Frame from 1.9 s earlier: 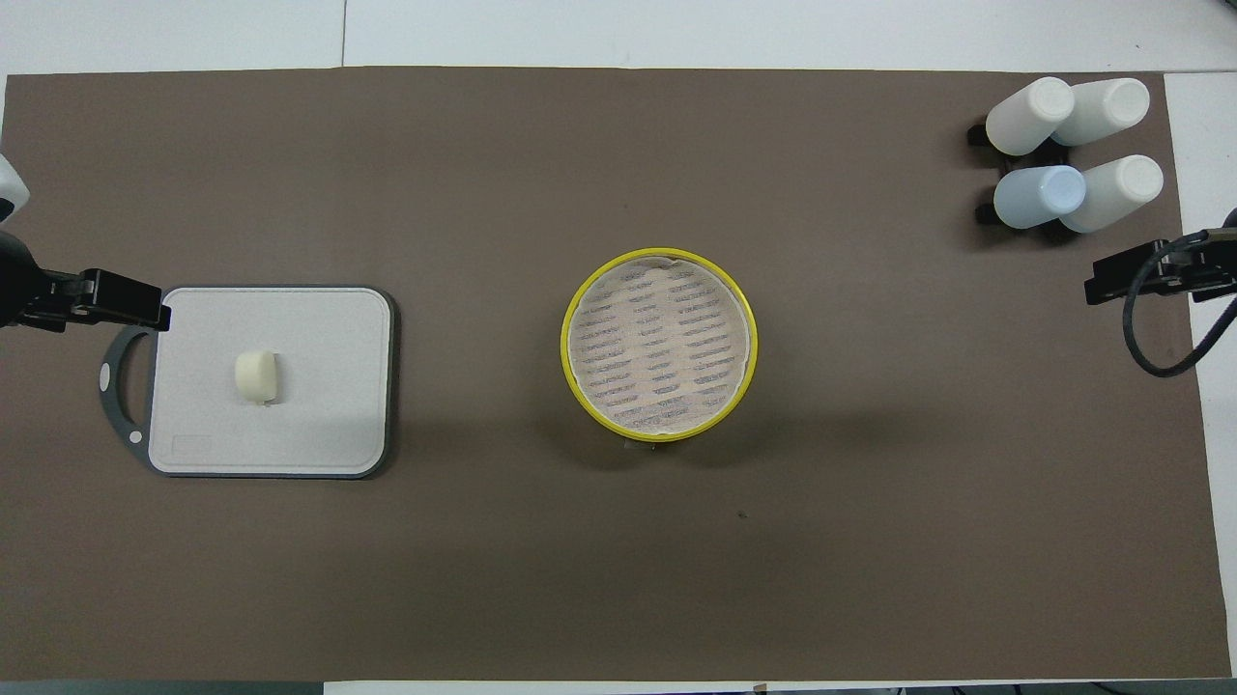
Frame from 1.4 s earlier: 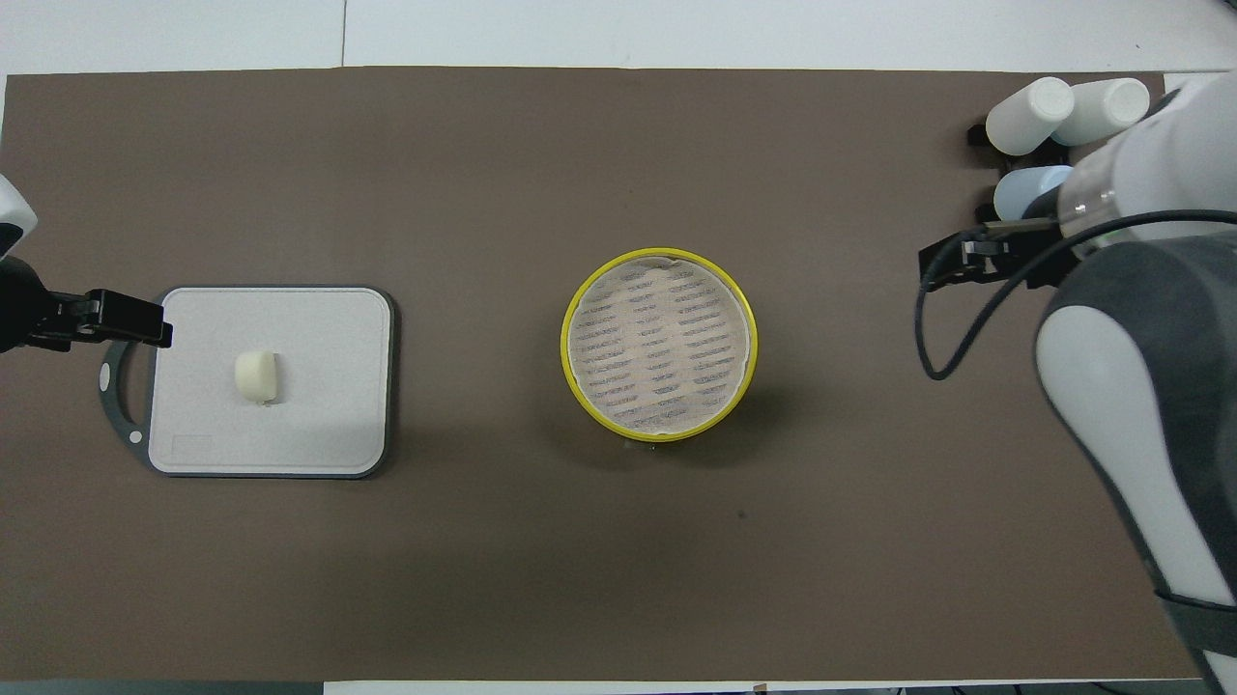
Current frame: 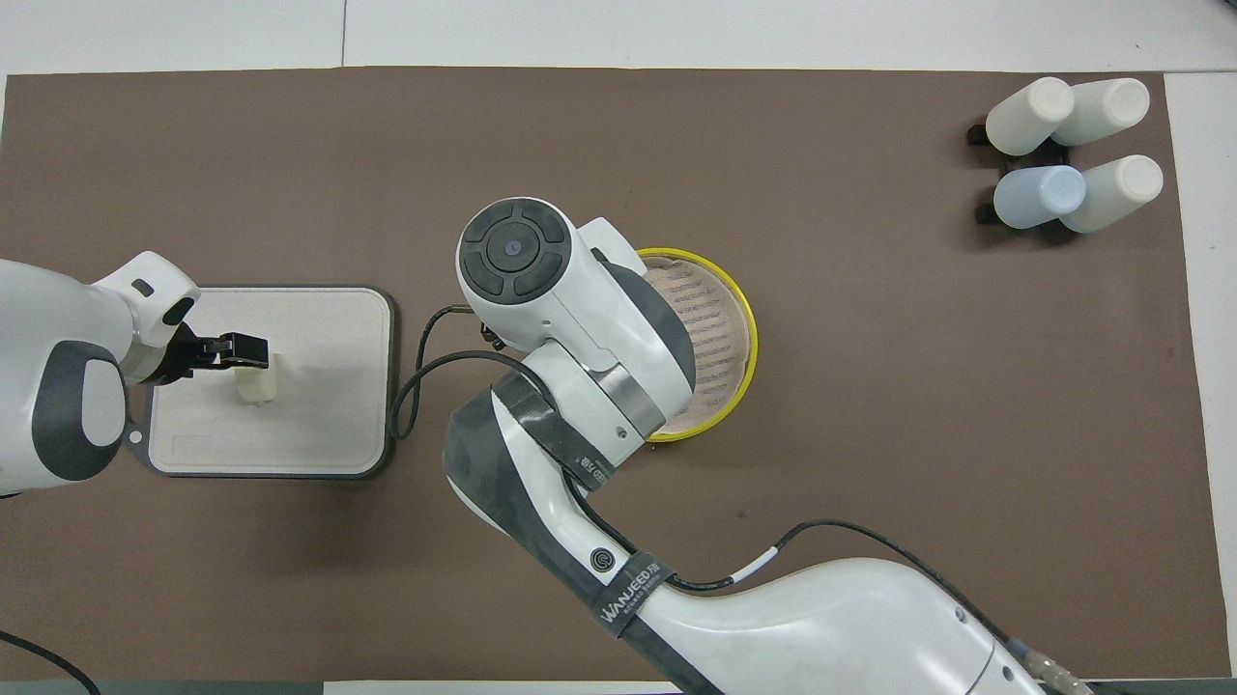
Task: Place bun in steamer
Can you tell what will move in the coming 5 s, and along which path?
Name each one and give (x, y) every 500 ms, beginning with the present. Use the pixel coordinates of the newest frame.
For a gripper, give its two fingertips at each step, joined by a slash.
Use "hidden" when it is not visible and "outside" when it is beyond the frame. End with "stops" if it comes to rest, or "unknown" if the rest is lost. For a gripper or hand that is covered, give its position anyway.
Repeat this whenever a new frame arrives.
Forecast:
small white bun: (257, 376) (257, 376) (257, 376) (257, 358) (342, 319) (560, 305) (644, 322) hidden (647, 344) (647, 344) hidden
yellow-rimmed woven steamer lid: (659, 344) (659, 344) (659, 344) (677, 349) hidden (1046, 191) (1063, 193) (1063, 199) (1063, 201) (1003, 215) (790, 289)
robot's left gripper: (260, 357)/(190, 367) (287, 362)/(223, 371) (280, 371)/(243, 376) (258, 357)/(230, 361) (350, 302)/(320, 312) (585, 286)/(557, 301) (658, 312)/(631, 328) (664, 337)/(633, 355) (663, 331)/(602, 367) (494, 233)/(428, 284) (253, 243)/(168, 281)
robot's right gripper: (604, 347)/(528, 339) (596, 354)/(532, 348) (575, 354)/(556, 352) (598, 331)/(591, 331) (806, 223)/(797, 223) (974, 188)/(965, 188) (980, 196)/(972, 197) (980, 201)/(972, 201) (978, 201)/(970, 202) (913, 209)/(904, 209) (678, 267)/(670, 264)

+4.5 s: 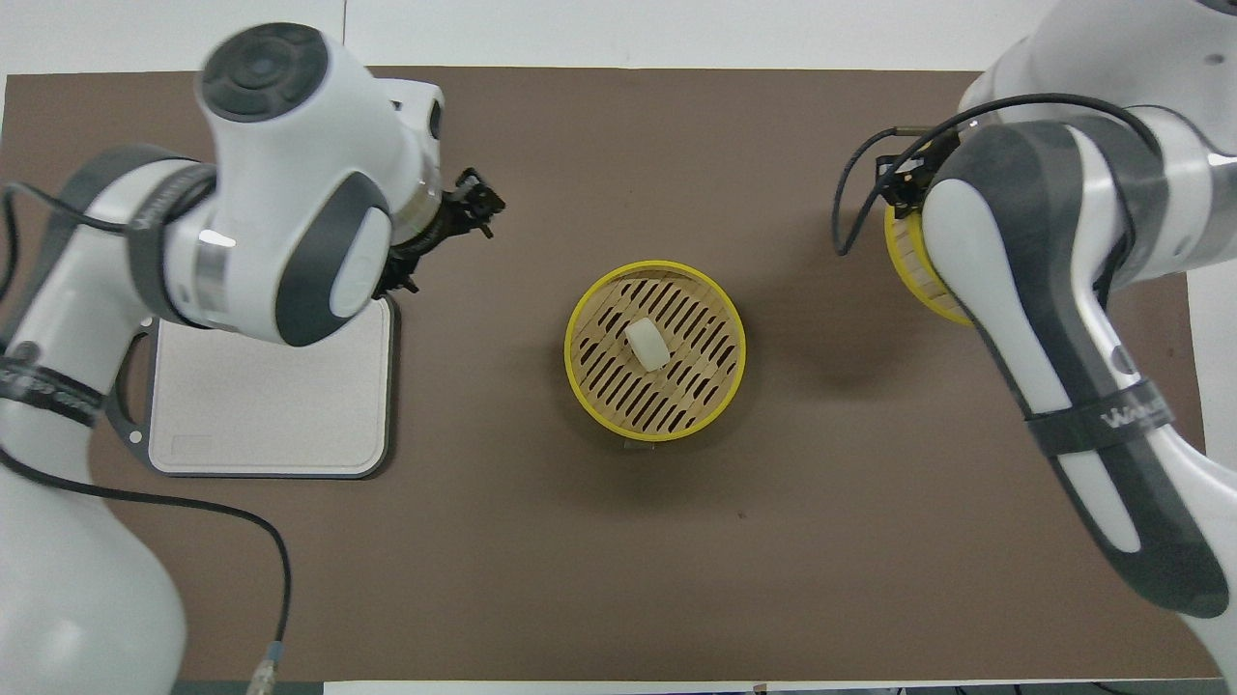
yellow-rimmed woven steamer lid: (997, 216) (777, 294) (683, 319) (670, 317) (663, 323) (663, 331) (661, 333) (658, 338) stops
robot's left gripper: (474, 228)/(408, 279) (246, 248)/(160, 284) (168, 320)/(74, 342) (160, 363)/(65, 378) (165, 354)/(70, 364) (171, 354)/(77, 364) stops
robot's right gripper: (899, 211)/(891, 211) (668, 269)/(660, 267) (592, 287)/(585, 284) (585, 280)/(578, 278) (570, 298)/(563, 295) (576, 303)/(569, 300) (574, 304)/(568, 302) (573, 310)/(567, 308) (570, 318)/(563, 316) (574, 320)/(562, 316) (653, 287)/(576, 276)

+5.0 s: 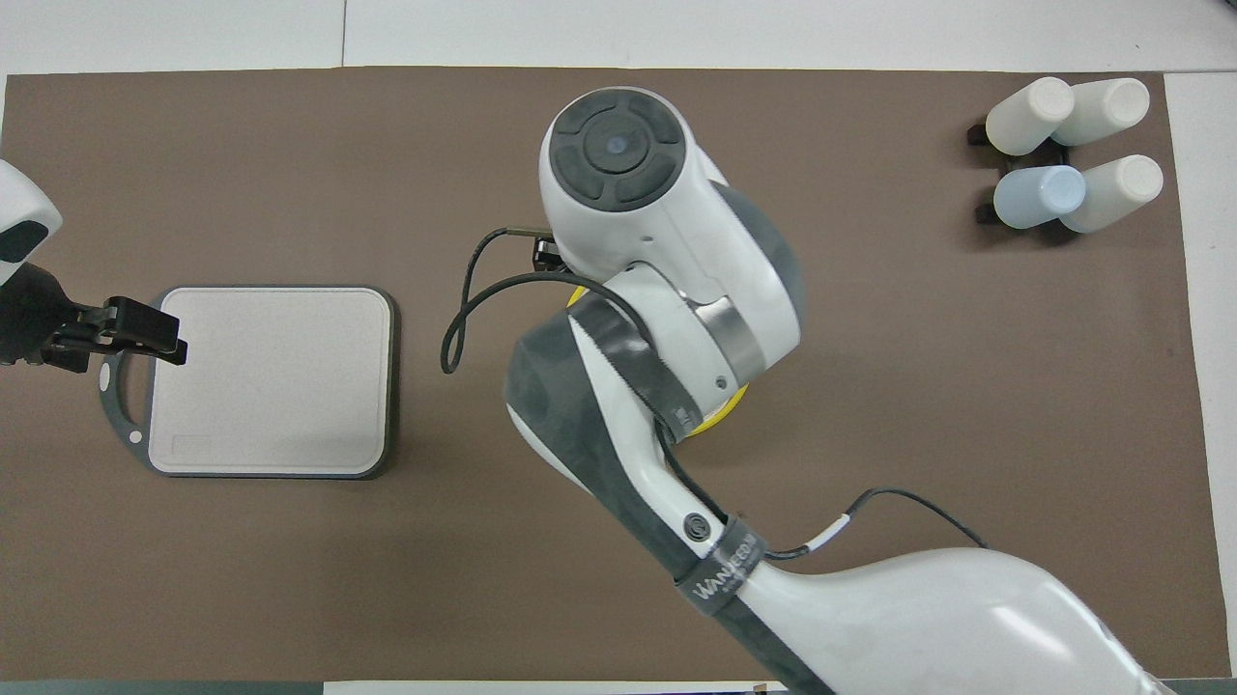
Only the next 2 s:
robot's right gripper: (658, 284)/(580, 274) (959, 181)/(863, 209) (1144, 234)/(1040, 252) (1190, 277)/(1086, 285) (1184, 283)/(1083, 281)

